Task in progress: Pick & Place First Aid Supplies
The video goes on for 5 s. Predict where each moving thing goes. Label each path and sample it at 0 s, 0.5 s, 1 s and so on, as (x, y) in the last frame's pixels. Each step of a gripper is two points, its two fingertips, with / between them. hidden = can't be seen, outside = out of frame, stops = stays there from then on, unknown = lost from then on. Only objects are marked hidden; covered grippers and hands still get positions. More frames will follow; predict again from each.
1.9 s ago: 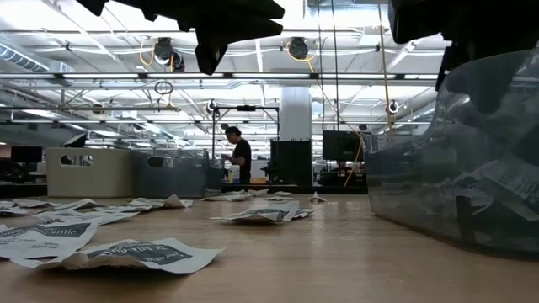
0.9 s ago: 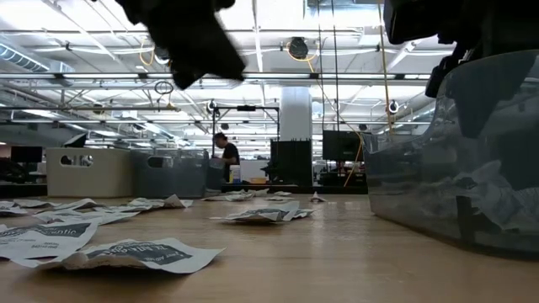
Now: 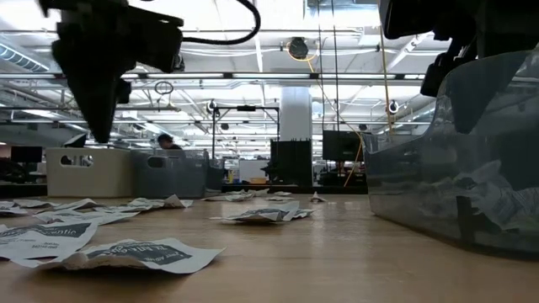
large white antiseptic wipe packet: (79, 205) (79, 205) (79, 205) (120, 154) (209, 71) (241, 12) hidden hidden hidden (408, 57) (451, 56)
robot's left gripper: (105, 145)/(102, 139) (79, 216)/(75, 217) (73, 222)/(72, 222) (131, 145)/(131, 145) (228, 47)/(228, 47) outside outside outside outside outside outside
robot's right gripper: (486, 94)/(458, 129) (474, 90)/(448, 126) (473, 87)/(446, 124) (456, 87)/(435, 124) (351, 24)/(348, 71) outside/(285, 5) outside outside outside (373, 48)/(373, 48) (450, 62)/(450, 62)

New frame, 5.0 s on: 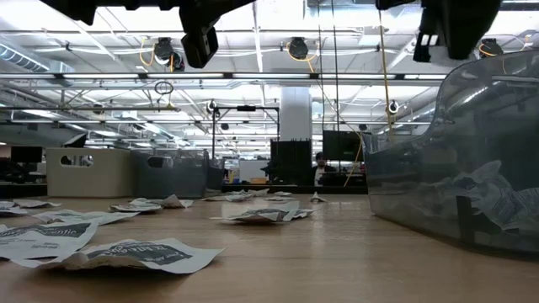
large white antiseptic wipe packet: (451, 56) (486, 137) (500, 200) stops
small crumpled white packet: (318, 198) (318, 198) (318, 198) (318, 198) (318, 198) (318, 198) (318, 198) (318, 198) (317, 198) (314, 197) (299, 159)
robot's left gripper: outside outside outside (269, 3)/outside (277, 30)/(277, 1) (278, 34)/(277, 6) (238, 53)/(237, 32) (200, 59)/(199, 44) (197, 63)/(196, 50) (194, 67)/(193, 53) (190, 72)/(189, 59)
robot's right gripper: (450, 62)/(450, 62) (478, 119)/(478, 119) (454, 95)/(439, 116) (391, 70)/(384, 92) (349, 120)/(352, 126) (351, 135)/(360, 139) (325, 140)/(337, 144) (308, 147)/(321, 148) (315, 187)/(328, 187) (323, 201)/(328, 201) (320, 181)/(320, 181)

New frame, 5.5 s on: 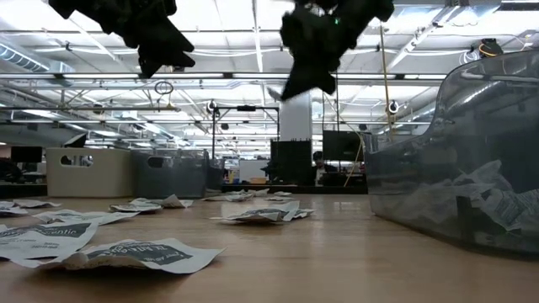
small crumpled white packet: (276, 96) (257, 50) (250, 35) (247, 41) (218, 70) (181, 100) hidden hidden hidden hidden hidden
robot's left gripper: (197, 63)/(196, 49) (216, 37)/(215, 22) (254, 31)/(255, 16) (255, 26)/(255, 25) (226, 69)/(226, 69) (185, 116)/(185, 116) (190, 156)/(190, 156) (187, 169)/(191, 169) (188, 161)/(203, 158) (210, 123)/(222, 114) (232, 53)/(235, 37)
robot's right gripper: (290, 107)/(290, 107) (258, 45)/(258, 45) (256, 39)/(256, 39) (255, 39)/(255, 39) (272, 36)/(272, 46) (288, 18)/(287, 32) (289, 19)/(287, 32) (290, 21)/(287, 33) (291, 34)/(288, 44) (300, 108)/(296, 111) (291, 132)/(286, 133)

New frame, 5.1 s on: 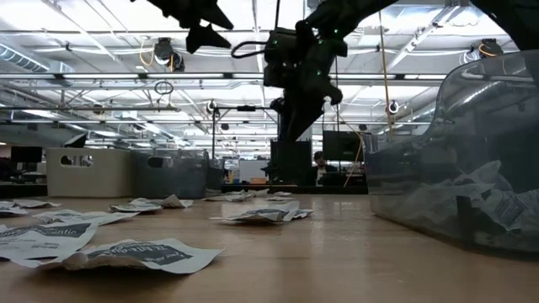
small flat white packet: (279, 199) (279, 199) (279, 199) (267, 181) (244, 126) (222, 67) (217, 58) (209, 93) (200, 128) (193, 156) hidden
robot's left gripper: (232, 46)/(234, 29) (217, 55)/(217, 37) (204, 60)/(204, 41) (205, 60)/(204, 42) (206, 57)/(205, 41) (211, 48)/(205, 30) (222, 54)/(215, 38) (218, 48)/(218, 48) (207, 97)/(207, 97) (203, 158)/(203, 158) (199, 155)/(206, 150)
robot's right gripper: (292, 139)/(286, 139) (289, 173)/(283, 172) (288, 196)/(283, 194) (276, 188)/(276, 188) (247, 134)/(247, 134) (223, 60)/(223, 60) (219, 53)/(219, 53) (219, 52)/(219, 52) (220, 42)/(221, 52) (227, 29)/(224, 44) (228, 46)/(228, 60)

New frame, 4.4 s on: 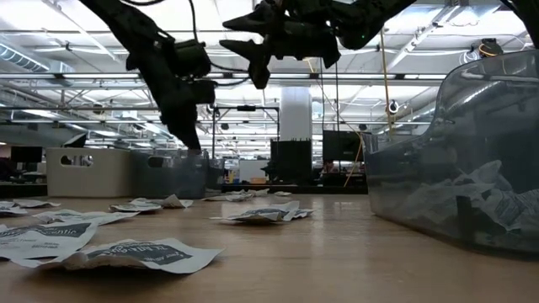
small flat white packet: (282, 194) (282, 194) (282, 194) (282, 194) (282, 194) (283, 194) (286, 194) (293, 182) (285, 120) (254, 88) (256, 88)
robot's left gripper: (203, 154)/(203, 154) (201, 156)/(206, 153) (199, 152)/(209, 143) (202, 151)/(212, 140) (203, 150)/(213, 140) (206, 149)/(215, 138) (206, 149)/(215, 138) (206, 149)/(215, 138) (212, 146)/(219, 134) (246, 104)/(245, 82) (254, 92)/(253, 73)
robot's right gripper: (226, 29)/(224, 43) (229, 36)/(228, 50) (263, 122)/(270, 127) (298, 125)/(306, 125) (292, 150)/(300, 152) (286, 180)/(295, 181) (292, 189)/(297, 189) (301, 180)/(301, 180) (288, 119)/(288, 119) (259, 88)/(259, 88) (256, 83)/(256, 83)

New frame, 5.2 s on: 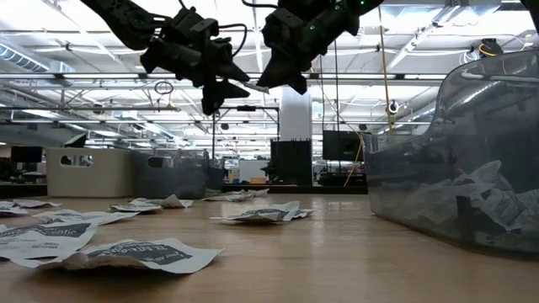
small flat white packet: (257, 88) (254, 88) (231, 111) (193, 151) hidden hidden hidden hidden hidden hidden hidden
robot's left gripper: (251, 94)/(250, 80) (249, 87)/(249, 86) (240, 96)/(240, 96) (193, 149)/(193, 149) (173, 171)/(173, 171) (170, 175)/(176, 174) (174, 174)/(185, 169) (177, 173)/(189, 166) (182, 163)/(194, 152) (200, 120)/(211, 114) (220, 86)/(229, 76)
robot's right gripper: (260, 86)/(260, 86) (258, 83)/(258, 83) (257, 81)/(257, 82) (260, 67)/(264, 81) (261, 69)/(266, 82) (265, 44)/(268, 58) (337, 48)/(336, 64) (385, 82)/(386, 94) (400, 102)/(406, 109) (418, 111)/(422, 116) (416, 111)/(423, 117)

